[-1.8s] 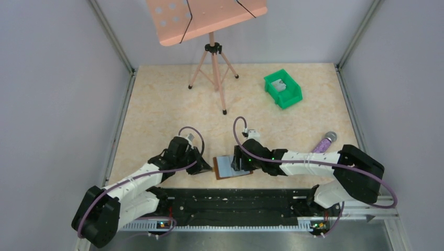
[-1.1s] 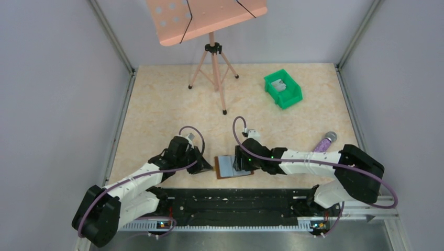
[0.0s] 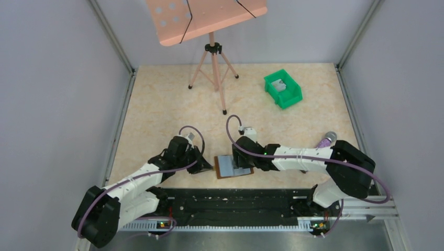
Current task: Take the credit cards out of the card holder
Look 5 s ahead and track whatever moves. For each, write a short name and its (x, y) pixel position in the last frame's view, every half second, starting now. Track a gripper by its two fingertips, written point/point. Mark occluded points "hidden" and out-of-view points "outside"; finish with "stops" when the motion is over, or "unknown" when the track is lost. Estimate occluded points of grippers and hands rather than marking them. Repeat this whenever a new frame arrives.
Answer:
robot's left gripper: (211, 168)/(212, 167) (212, 168)/(212, 167) (213, 168)/(214, 167) (211, 166)/(213, 164) (218, 156)/(221, 155) (233, 161)/(236, 160) (236, 165)/(240, 164) (237, 165)/(241, 164) (238, 166)/(241, 165) (239, 166)/(239, 166) (235, 167)/(235, 167)
robot's right gripper: (234, 163)/(245, 162) (234, 164)/(242, 163) (227, 165)/(234, 164) (220, 167)/(226, 165) (238, 156)/(242, 155) (247, 164)/(250, 164) (249, 167)/(252, 167) stops

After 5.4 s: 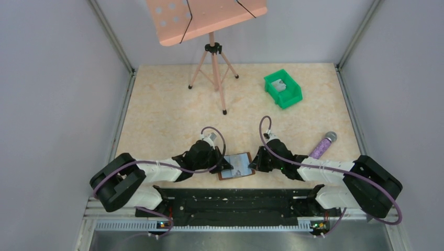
brown card holder with blue sleeves: (236, 166) (231, 166) (228, 167) (226, 168) (225, 168) (224, 167) (224, 167) (223, 167) (218, 166) stops
silver credit card: (237, 166) (232, 167) (230, 167) (228, 168) (227, 168) (225, 167) (224, 168) stops
robot's left gripper: (232, 167)/(232, 167) (229, 167)/(229, 167) (226, 168)/(226, 168) (225, 169)/(225, 169) (223, 168)/(223, 168) (221, 167)/(221, 167) stops
robot's right gripper: (250, 166)/(250, 166) (250, 166)/(250, 166) (250, 165)/(250, 165) (242, 161)/(243, 161) (237, 165)/(237, 165) (237, 165)/(237, 165) (237, 165)/(237, 165) (238, 165)/(238, 165) (239, 165)/(239, 165) (237, 163)/(237, 163) (232, 162)/(233, 162)

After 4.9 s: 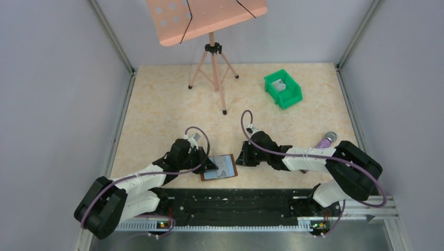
silver credit card: (221, 168) (223, 167) (225, 167) (225, 168) (223, 168) (217, 165) (211, 154) (212, 144) (213, 141) (216, 139) (225, 149)
robot's left gripper: (217, 168)/(218, 168) (219, 167)/(220, 166) (220, 167)/(220, 167) (220, 168)/(220, 168) (220, 168)/(220, 168) (213, 167)/(213, 167) (206, 157)/(206, 157) (209, 147)/(209, 147) (210, 145)/(210, 145) (210, 147)/(210, 146) (209, 145)/(215, 142)
robot's right gripper: (236, 163)/(237, 163) (229, 162)/(229, 162) (232, 162)/(232, 162) (232, 163)/(232, 163) (232, 163)/(232, 163) (234, 162)/(234, 162) (237, 159)/(239, 159) (224, 149)/(231, 150) (216, 150)/(219, 151) (215, 147)/(215, 147) (228, 154)/(228, 154)

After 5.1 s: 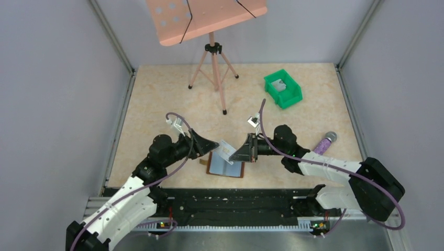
silver credit card: (227, 152) (226, 160) (227, 154) (224, 143) (224, 143) (238, 131) (283, 91) (294, 80) (290, 86) (285, 84) (281, 82)
robot's left gripper: (212, 146)/(218, 144) (222, 151)/(223, 151) (220, 146)/(220, 146) (216, 137)/(216, 137) (215, 139)/(215, 139) (213, 144)/(220, 139) (203, 143)/(217, 143) (190, 141)/(208, 144) stops
robot's right gripper: (230, 158)/(230, 158) (231, 166)/(231, 166) (233, 156)/(235, 156) (235, 147)/(236, 148) (233, 146)/(233, 146) (246, 134)/(246, 134) (291, 92)/(291, 92) (301, 79)/(301, 79) (294, 85)/(294, 85) (290, 84)/(290, 84) (287, 82)/(287, 82)

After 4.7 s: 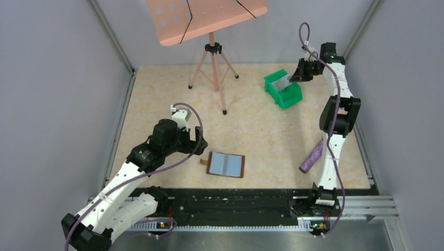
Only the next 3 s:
robot's left gripper: (188, 140)/(207, 144) (188, 140)/(206, 143) (188, 140)/(206, 143) (188, 140)/(206, 143) (188, 139)/(206, 142) (188, 133)/(207, 134) (184, 131)/(201, 131)
robot's right gripper: (289, 81)/(289, 81) (283, 83)/(283, 83) (280, 78)/(281, 78) (281, 75)/(284, 75) (283, 67)/(289, 67) (261, 98)/(279, 97) (270, 130)/(286, 131)

